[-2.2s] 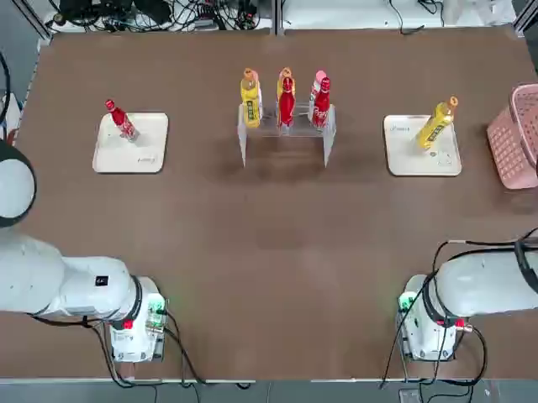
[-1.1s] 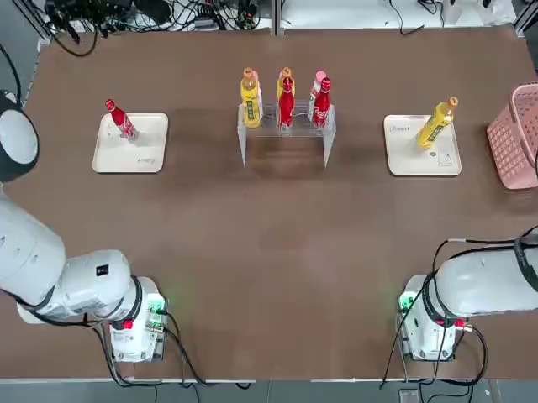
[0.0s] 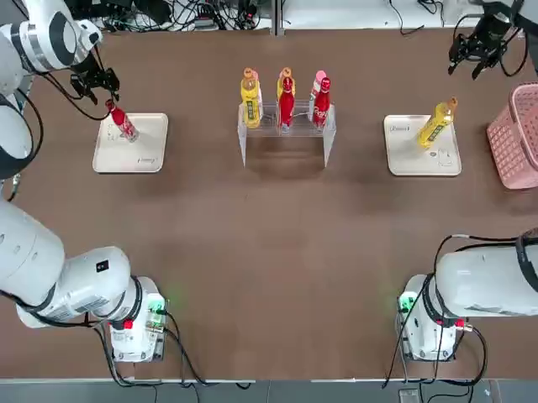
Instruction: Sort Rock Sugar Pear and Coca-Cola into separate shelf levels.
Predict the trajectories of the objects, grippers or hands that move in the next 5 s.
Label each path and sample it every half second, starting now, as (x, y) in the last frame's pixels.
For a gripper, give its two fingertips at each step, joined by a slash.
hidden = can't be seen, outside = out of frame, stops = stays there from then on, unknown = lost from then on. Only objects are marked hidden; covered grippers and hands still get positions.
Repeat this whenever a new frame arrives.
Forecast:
red Coca-Cola bottle: (123, 123) (123, 123) (122, 123) (122, 101) (161, 79) (190, 65) (225, 80) (248, 91) (253, 97) stops
yellow pear drink bottle: (435, 124) (435, 124) (435, 124) (435, 124) (435, 124) (435, 124) (428, 113) (417, 93) (400, 62) (370, 53) (344, 59)
left gripper: (117, 101)/(97, 104) (117, 106)/(102, 108) (114, 106)/(108, 108) (113, 80)/(105, 82) (157, 54)/(146, 55) (186, 36)/(174, 39) (223, 51)/(210, 53) (247, 63)/(235, 65) (254, 70)/(243, 72) stops
right gripper: (450, 74)/(473, 79) (447, 87)/(470, 92) (443, 95)/(465, 99) (441, 101)/(462, 105) (443, 104)/(459, 107) (446, 105)/(455, 107) (439, 92)/(448, 94) (427, 69)/(438, 71) (410, 33)/(421, 35) (378, 22)/(391, 23) (350, 30)/(362, 30)

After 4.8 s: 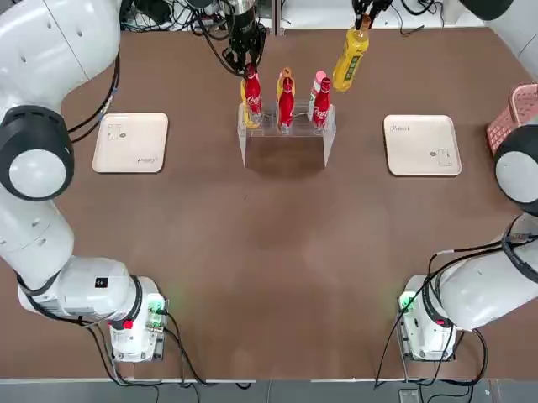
yellow pear drink bottle: (351, 56) (335, 64) (328, 72) (326, 76) (323, 81) (321, 89) (320, 96) stops
left gripper: (256, 71)/(245, 72) (258, 73)/(246, 75) (260, 80)/(248, 81) (255, 57)/(237, 67) (250, 35)/(227, 52) (220, 17)/(200, 37) outside outside outside outside outside
right gripper: (357, 25)/(370, 26) (338, 36)/(351, 36) (331, 44)/(344, 44) (328, 49)/(340, 50) (325, 54)/(337, 55) (324, 64)/(335, 65) (323, 71)/(336, 73) (327, 59)/(346, 62) (345, 27)/(370, 35) (381, 7)/(407, 13) outside

